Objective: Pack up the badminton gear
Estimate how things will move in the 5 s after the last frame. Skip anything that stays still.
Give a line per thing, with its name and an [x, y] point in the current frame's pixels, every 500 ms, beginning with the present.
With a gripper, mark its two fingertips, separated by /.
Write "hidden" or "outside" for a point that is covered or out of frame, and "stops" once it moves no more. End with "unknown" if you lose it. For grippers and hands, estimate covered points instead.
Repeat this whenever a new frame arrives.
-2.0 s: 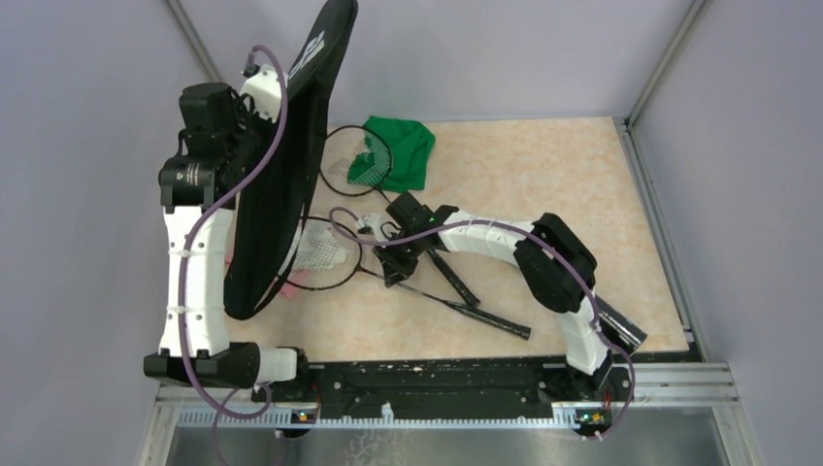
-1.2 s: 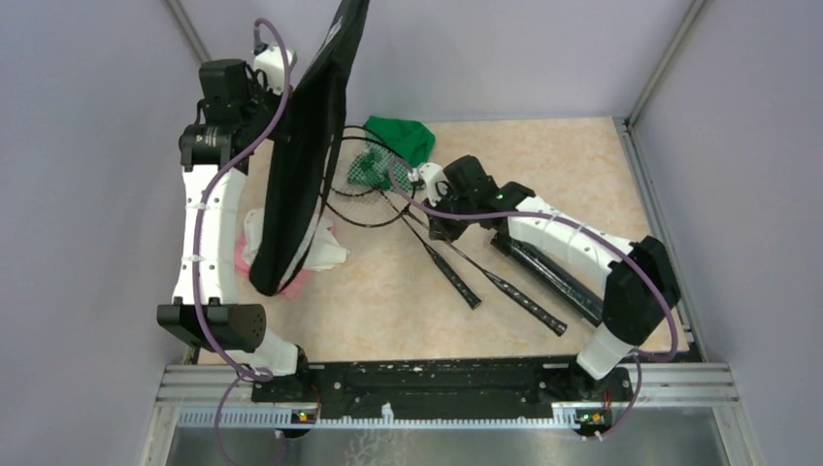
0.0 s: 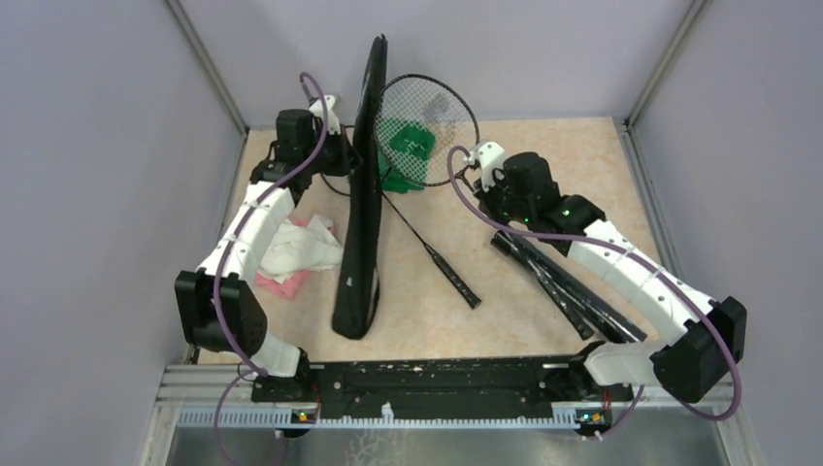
black racket bag: [364, 192] [385, 199] [393, 203] [396, 206] [402, 210] [400, 217] [400, 227] [397, 226] [394, 226] [396, 230] [398, 240]
black badminton racket: [478, 197] [494, 201] [481, 212] [470, 219] [462, 228] [450, 229] [434, 228] [429, 226] [424, 225] [429, 226] [433, 237]
robot's left gripper: [361, 160]/[361, 160] [367, 162]/[367, 162] [372, 166]/[372, 166] [374, 168]/[374, 168] [384, 174]/[384, 174] [392, 180]/[392, 180] [396, 190]/[396, 190] [398, 193]/[398, 193] [399, 194]/[399, 194] [394, 195]/[394, 195] [399, 207]/[399, 207]
robot's right gripper: [483, 204]/[484, 203] [508, 207]/[509, 206] [496, 208]/[497, 207] [491, 211]/[491, 210] [487, 216]/[487, 215] [459, 221]/[459, 220] [433, 226]/[434, 225] [421, 227]/[421, 227] [414, 230]/[415, 229] [427, 232]/[428, 231] [431, 246]/[431, 245]

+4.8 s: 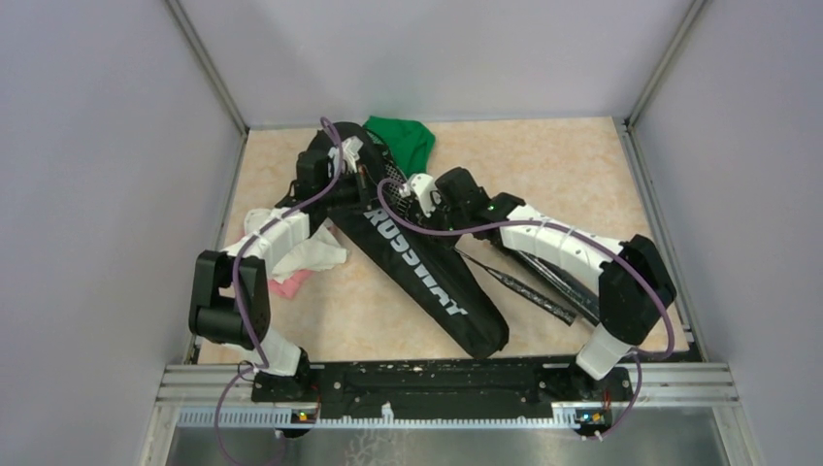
black badminton racket: [438, 233] [426, 242] [419, 241] [418, 240] [418, 238] [417, 237] [417, 233] [414, 232] stops
robot's left gripper: [396, 201]/[396, 201] [401, 214]/[401, 214] [402, 220]/[402, 220] [400, 214]/[400, 214] [399, 210]/[399, 210] [397, 205]/[397, 205] [394, 199]/[394, 199] stops
robot's right gripper: [431, 238]/[432, 237] [426, 248]/[427, 247] [415, 244]/[416, 243] [411, 239]/[418, 231] [443, 255]/[459, 230] [475, 312]/[484, 287] [481, 325]/[487, 304] [480, 327]/[484, 312] [478, 328]/[481, 317] stops

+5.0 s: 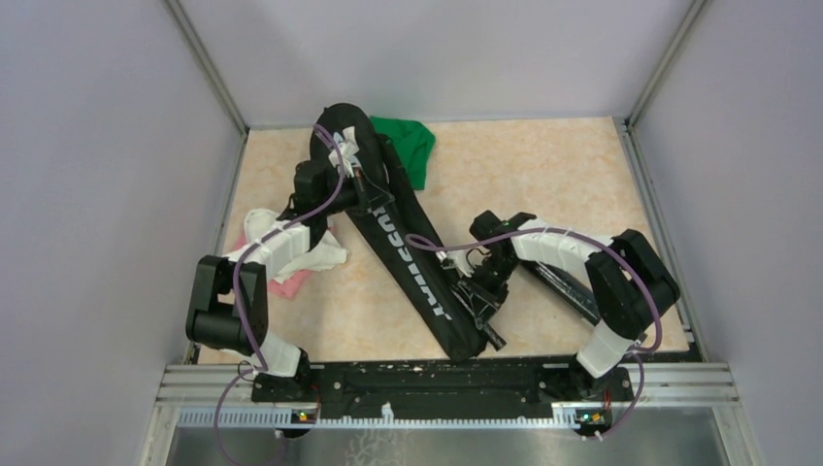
black racket bag: [397, 228] [396, 223] [396, 219] [406, 223] [415, 227] [415, 225] [418, 221] [436, 211] [445, 208] [444, 214] [438, 217]
black badminton racket: [410, 230] [405, 216] [405, 211] [415, 217] [424, 222] [423, 222] [425, 218] [438, 206] [445, 204] [443, 210] [437, 217]
robot's left gripper: [394, 197]/[394, 197] [399, 195]/[399, 195] [398, 189]/[398, 189] [401, 185]/[401, 185] [406, 190]/[406, 190] [407, 188]/[407, 188] [406, 186]/[406, 186] [398, 177]/[398, 177] [410, 190]/[410, 190] [411, 194]/[417, 195] [401, 200]/[414, 215]
robot's right gripper: [480, 324]/[481, 322] [469, 311]/[470, 308] [458, 303]/[460, 301] [452, 296]/[458, 288] [453, 261]/[463, 246] [446, 264]/[454, 253] [449, 265]/[449, 264] [469, 218]/[469, 217] [487, 218]/[487, 218] [485, 226]/[485, 225] [479, 231]/[479, 230]

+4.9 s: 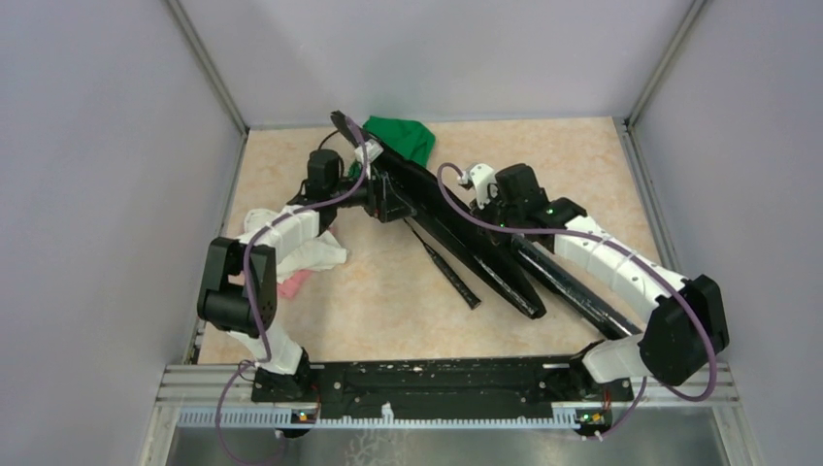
black racket bag: [440, 216] [433, 220] [426, 224] [419, 228] stops
black badminton racket: [440, 215] [430, 224] [419, 234] [410, 242] stops
black shuttlecock tube: [570, 287] [575, 278] [581, 268] [586, 261] [581, 269] [579, 274] stops
white towel: [297, 246] [294, 244] [292, 242] [289, 241] [288, 241] [287, 241] [285, 241] [281, 241] stops
robot's left gripper: [403, 200]/[416, 210] [408, 205]/[417, 233] [458, 246]/[453, 276] [477, 284]/[471, 302] [475, 265]/[469, 282] [471, 265]/[468, 274] [467, 265]/[467, 265] [461, 255]/[461, 255] [459, 252]/[456, 265] stops
robot's right gripper: [481, 229]/[481, 229] [477, 226]/[477, 226] [469, 229]/[469, 228] [468, 230]/[468, 230] [466, 234]/[467, 234] stops

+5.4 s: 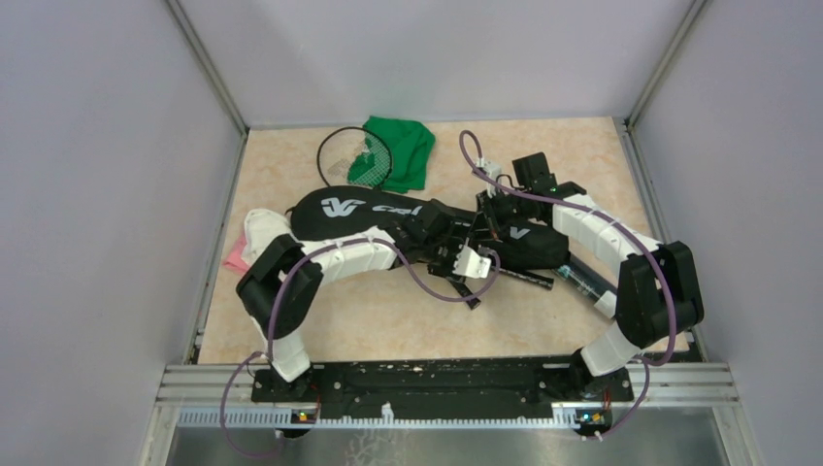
black racket bag: [420, 230] [420, 228] [421, 227] [422, 228] [425, 236] [431, 242] [430, 242] [432, 238] [442, 225] [456, 223] [470, 221]
black badminton racket: [415, 242] [415, 241] [415, 241] [414, 242] [417, 249] [422, 254] [420, 255] [420, 252] [426, 240] [437, 235] [448, 231]
robot's left gripper: [463, 251]/[458, 271] [418, 261]/[413, 282] [408, 253]/[407, 263] [406, 252]/[406, 252] [410, 256]/[410, 256] [412, 259]/[412, 259] [409, 260]/[409, 260] [408, 257]/[408, 257] [426, 221]/[420, 251] [439, 214]/[440, 251] [468, 262]/[456, 296]
robot's right gripper: [468, 238]/[468, 238] [468, 238]/[468, 237] [468, 238]/[468, 237] [468, 236]/[469, 236] [472, 237]/[473, 236] [458, 238]/[465, 231] [440, 235]/[449, 221] [434, 225]/[435, 225] [446, 205]/[446, 205] [470, 188]/[471, 188] [473, 194]/[474, 194]

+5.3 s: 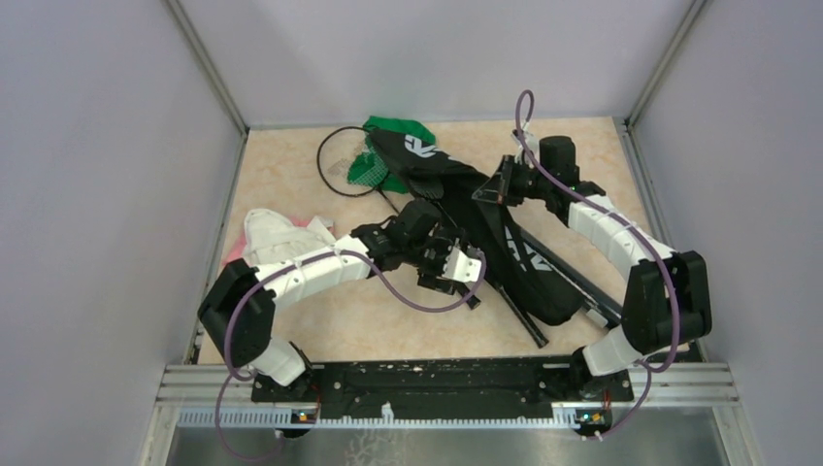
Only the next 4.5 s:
black racket bag: [477, 220] [477, 221] [478, 221] [478, 222] [473, 222] [469, 224] [462, 232] [458, 236] [456, 236] [466, 233]
robot's left gripper: [460, 248]/[452, 281] [422, 206]/[441, 235] [420, 226]/[446, 237] [439, 225]/[453, 227] [441, 215]/[441, 215] [438, 213]/[438, 213] [438, 214]/[438, 214] [432, 215]/[432, 215] [429, 212]/[429, 212] [421, 211]/[429, 215]
robot's right gripper: [474, 195]/[475, 195] [475, 197]/[475, 197] [474, 194]/[475, 194] [474, 194]/[474, 194] [473, 195]/[473, 195] [461, 197]/[468, 194] [457, 201]/[468, 190] [447, 204]/[459, 193] [448, 209]/[449, 208] [454, 196]/[455, 196]

